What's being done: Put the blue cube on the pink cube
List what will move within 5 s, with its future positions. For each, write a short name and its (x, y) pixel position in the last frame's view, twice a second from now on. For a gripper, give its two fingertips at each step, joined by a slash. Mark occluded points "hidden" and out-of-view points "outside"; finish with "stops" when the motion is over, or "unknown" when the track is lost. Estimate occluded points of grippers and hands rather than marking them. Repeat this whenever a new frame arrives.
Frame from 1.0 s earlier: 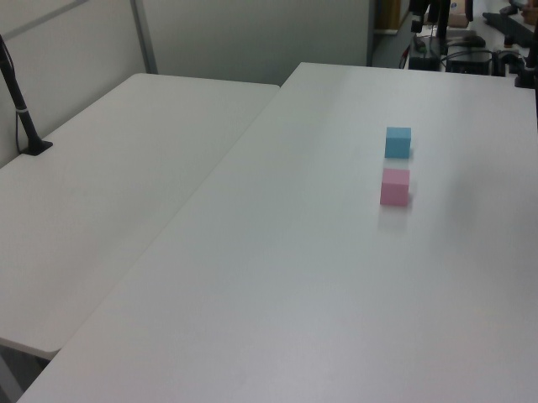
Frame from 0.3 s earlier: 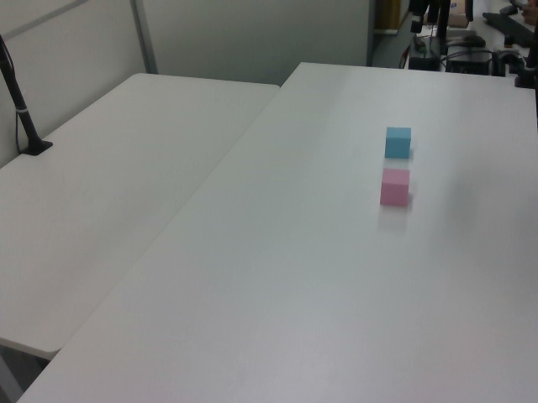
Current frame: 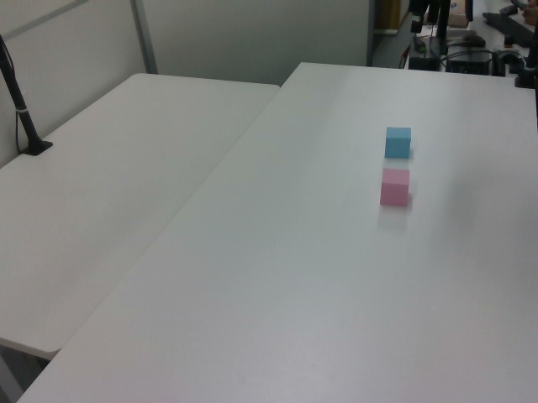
blue cube: (398, 143) (398, 143) (398, 143) (398, 143) (398, 143) (398, 145) (406, 130) (408, 126) (398, 146) (393, 158) (393, 160)
gripper: (432, 23)/(417, 33) (432, 23)/(417, 33) (433, 38)/(422, 55) (418, 80)/(413, 99) (403, 112)/(403, 128) (396, 132)/(397, 148) (401, 137)/(401, 147) (410, 112)/(410, 121) (400, 142)/(398, 152) (393, 154)/(391, 167) (396, 141)/(392, 161)

